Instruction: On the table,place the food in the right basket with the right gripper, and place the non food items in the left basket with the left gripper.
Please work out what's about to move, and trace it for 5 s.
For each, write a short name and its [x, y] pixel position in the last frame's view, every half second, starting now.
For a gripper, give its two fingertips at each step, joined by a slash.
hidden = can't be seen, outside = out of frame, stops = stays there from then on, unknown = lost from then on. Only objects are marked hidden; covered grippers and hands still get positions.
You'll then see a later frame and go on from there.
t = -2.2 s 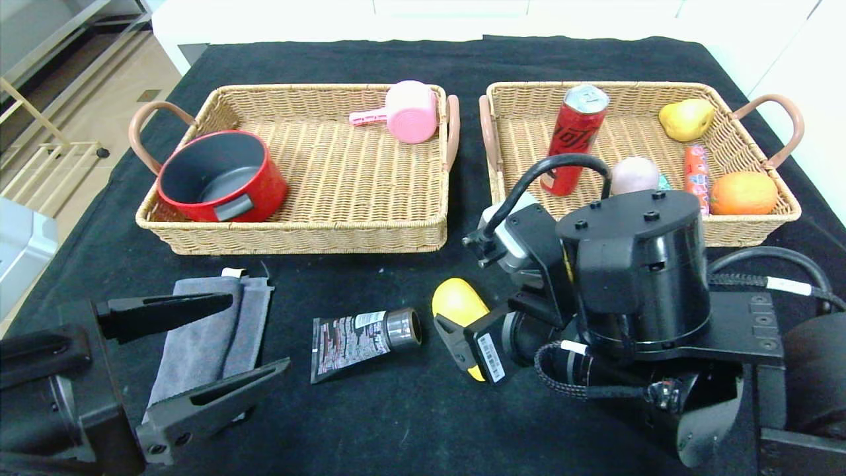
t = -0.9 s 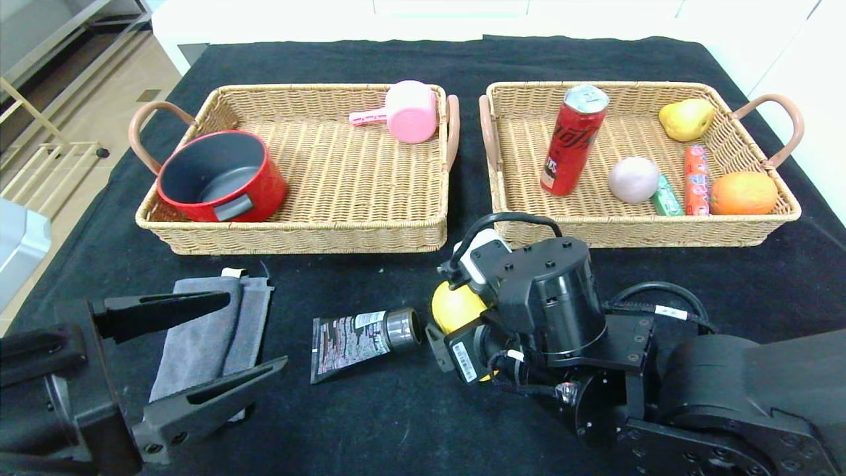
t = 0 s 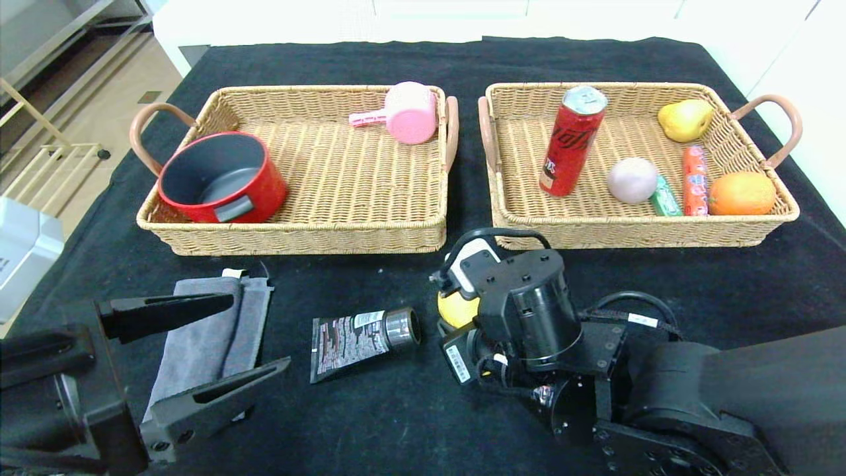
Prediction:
yellow mango: [469, 328] [472, 328] [483, 317] [505, 303] [579, 273] [649, 238] [700, 192] [702, 169] [689, 160] [689, 181] [695, 182]
robot's right gripper: [449, 334]/[484, 313] [453, 328]/[489, 308] [456, 321]/[493, 301] [473, 303]/[514, 283] [541, 278]/[584, 261] [613, 236]/[658, 226] [669, 188]/[715, 185] [673, 156]/[717, 156] [661, 153]/[703, 152] [650, 156]/[710, 156] [637, 164]/[705, 163]

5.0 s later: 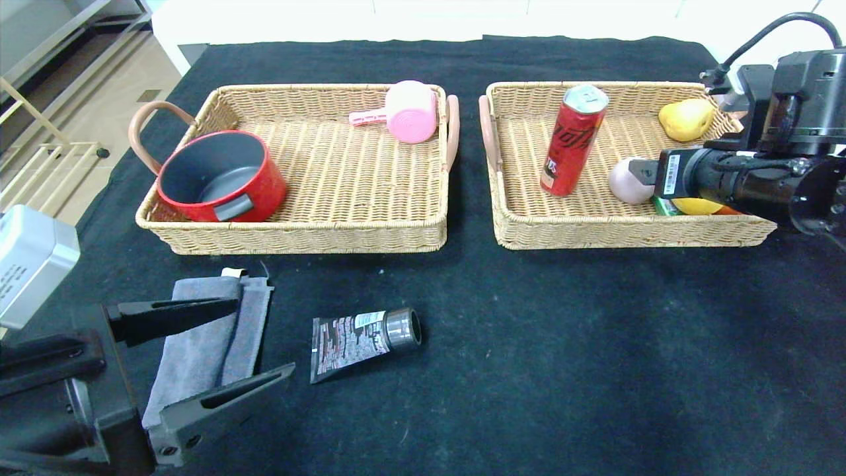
robot's left gripper: [234, 306]/[285, 372] [228, 304]/[281, 370] [226, 302]/[279, 369] [219, 303]/[275, 371] [211, 303]/[274, 374] [197, 296]/[265, 361] [145, 286]/[221, 340] [108, 309]/[198, 337] [139, 330]/[226, 335] [142, 345]/[225, 343] [156, 360]/[236, 359]
robot's right gripper: [637, 164]/[705, 163] [596, 230]/[659, 210] [569, 305]/[624, 257] [553, 383]/[601, 309] [567, 417]/[604, 333] [575, 415]/[612, 336] [585, 410]/[622, 330] [589, 403]/[626, 325] [587, 404]/[624, 326] stops

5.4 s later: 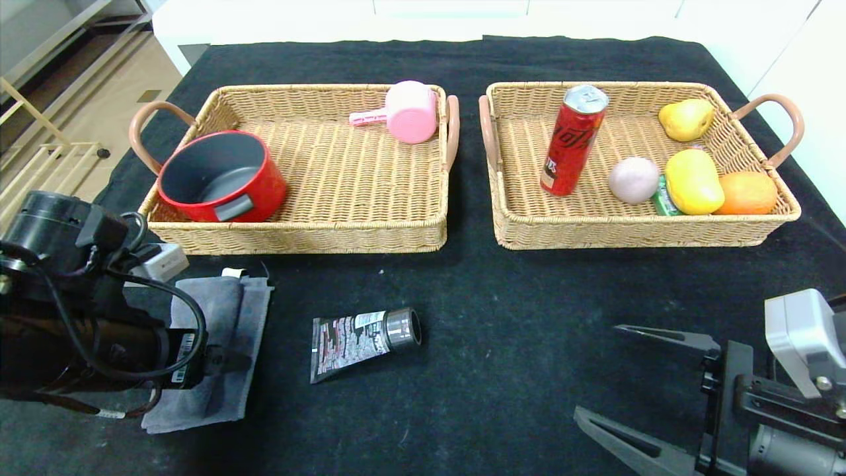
gray towel: [209, 352] [208, 351] [204, 348] [201, 346] [201, 347] [194, 337] [172, 305] [150, 273] [157, 237] [204, 195] [252, 153]
robot's left gripper: [163, 364]/[242, 362] [176, 365]/[249, 365] [196, 374]/[230, 373] [206, 375]/[220, 375] [207, 376]/[221, 376] [208, 371]/[220, 372] [175, 362]/[188, 363] [141, 319]/[154, 320] [164, 239]/[177, 238] [219, 177]/[231, 176] [261, 152]/[272, 152]

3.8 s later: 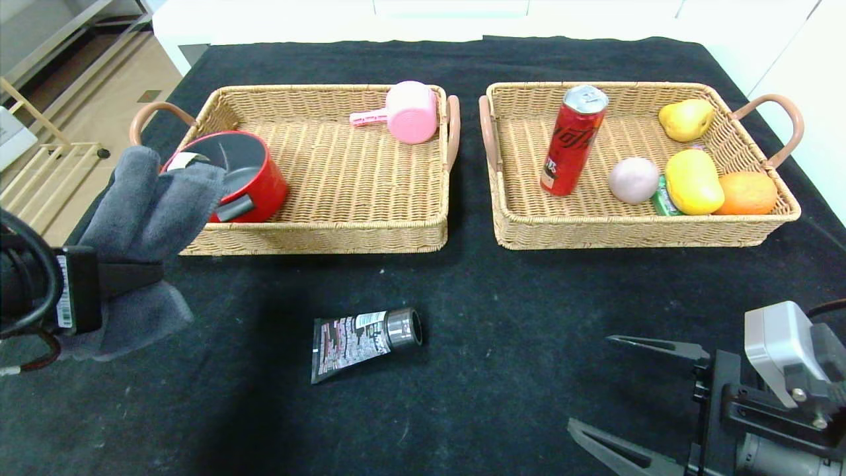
gray towel: [137, 254] [185, 212] [233, 170] [274, 139] [300, 157] [315, 197] stops
robot's left gripper: [145, 266]/[159, 265] [198, 199]/[211, 199] [245, 156]/[257, 156] [276, 146]/[287, 146] [275, 151]/[311, 150] [268, 155]/[322, 154] [265, 148]/[328, 167] [289, 197]/[346, 242] [299, 243]/[338, 320] [309, 260]/[333, 346] [332, 274]/[354, 358]
robot's right gripper: [577, 423]/[613, 343] [577, 422]/[614, 343] [578, 420]/[615, 342] [581, 415]/[618, 337] [581, 413]/[619, 336] [582, 413]/[619, 336] [585, 413]/[622, 334] [587, 408]/[624, 330] [597, 396]/[634, 319] [610, 388]/[647, 314] [636, 369]/[673, 298]

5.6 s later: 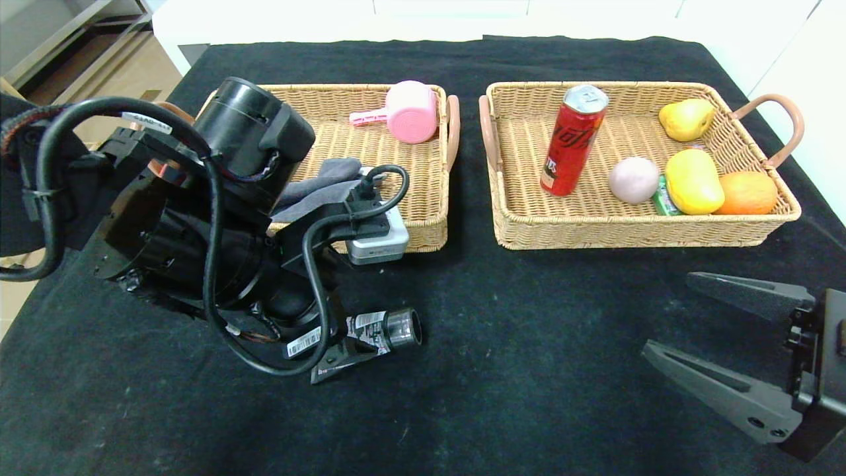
black cosmetic tube: [362, 341] [362, 341] [362, 341] [362, 341] [362, 341] [362, 341] [361, 340] [360, 338] [363, 321] [369, 290] [378, 250]
robot's left gripper: [347, 273]/[370, 350] [360, 285]/[382, 363] [363, 288]/[384, 364] [367, 291]/[388, 366] [370, 295]/[391, 368] [375, 304]/[391, 363] [377, 317]/[386, 349] [379, 319]/[389, 350] [380, 296]/[391, 326] [383, 265]/[401, 291] [387, 217]/[409, 239]
robot's right gripper: [655, 346]/[694, 280] [660, 346]/[699, 279] [659, 352]/[697, 284] [655, 357]/[693, 289] [652, 357]/[691, 290] [650, 359]/[689, 291] [642, 359]/[681, 294] [642, 358]/[682, 293] [650, 351]/[689, 285] [661, 348]/[700, 280] [669, 339]/[709, 273]

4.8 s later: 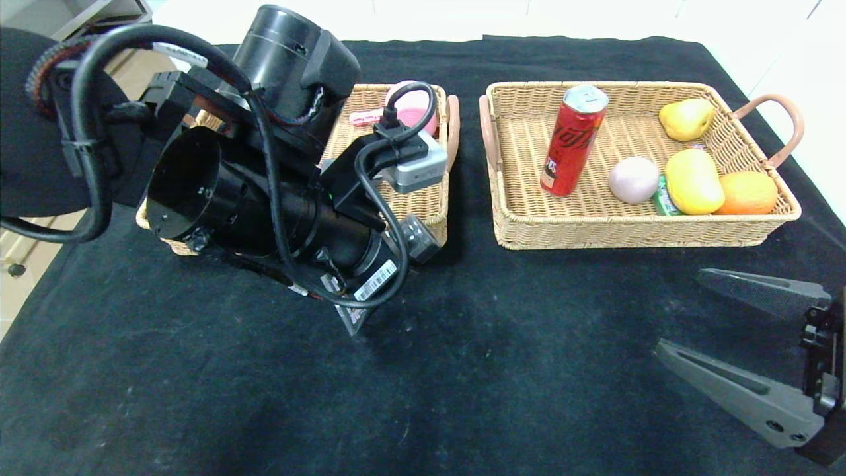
black cosmetic tube: [375, 272] [382, 216] [378, 148] [384, 149] [402, 165] stops
robot's left gripper: [388, 240]/[408, 265] [382, 178]/[407, 197] [376, 120]/[401, 135] [377, 115]/[401, 129] [368, 115]/[407, 139] [357, 109]/[409, 139] [285, 102]/[357, 122] [139, 172]/[232, 190] outside/[13, 269] outside outside
robot's right gripper: [666, 344]/[705, 276] [670, 337]/[710, 271] [669, 339]/[709, 273] [670, 338]/[710, 273] [670, 340]/[710, 273] [670, 339]/[710, 273] [673, 319]/[718, 262] [676, 295]/[724, 244] [789, 358]/[838, 296] outside outside

